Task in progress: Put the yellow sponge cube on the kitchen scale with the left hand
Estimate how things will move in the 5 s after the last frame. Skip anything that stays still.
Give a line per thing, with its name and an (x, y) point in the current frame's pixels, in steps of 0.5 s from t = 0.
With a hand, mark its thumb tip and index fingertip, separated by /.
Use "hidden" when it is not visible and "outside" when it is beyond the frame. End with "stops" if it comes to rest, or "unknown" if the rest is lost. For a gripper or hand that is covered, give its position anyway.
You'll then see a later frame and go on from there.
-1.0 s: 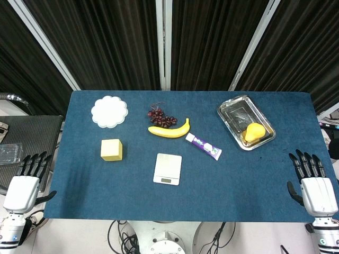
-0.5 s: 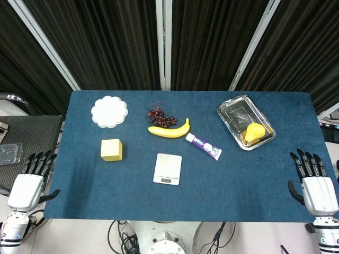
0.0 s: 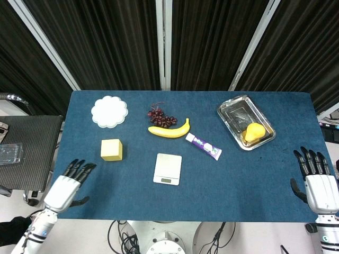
left robot hand: (88, 197)/(96, 165) (125, 196)/(137, 172) (138, 191)/(151, 174) (144, 191)/(158, 175) (146, 190)/(161, 174) (147, 191)/(161, 174) (147, 192)/(162, 176) (144, 185)/(156, 165) (125, 168)/(133, 142) (112, 163)/(117, 134) (116, 165)/(121, 140)
right robot hand: (292, 179)/(295, 151) (298, 178)/(302, 150) (303, 178)/(308, 149) stops

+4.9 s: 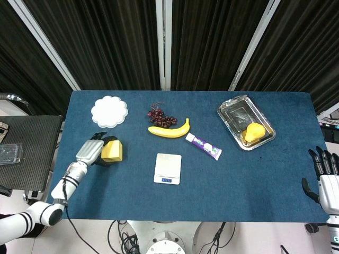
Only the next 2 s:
yellow sponge cube: (112, 151) (132, 158) (159, 164) (165, 162) (169, 164)
left robot hand: (112, 164)/(117, 139) (133, 168)/(136, 145) (160, 174)/(166, 152) (166, 173)/(171, 150) (167, 174)/(173, 146)
right robot hand: (304, 178)/(309, 150) (305, 177)/(311, 149) (308, 176)/(316, 148) stops

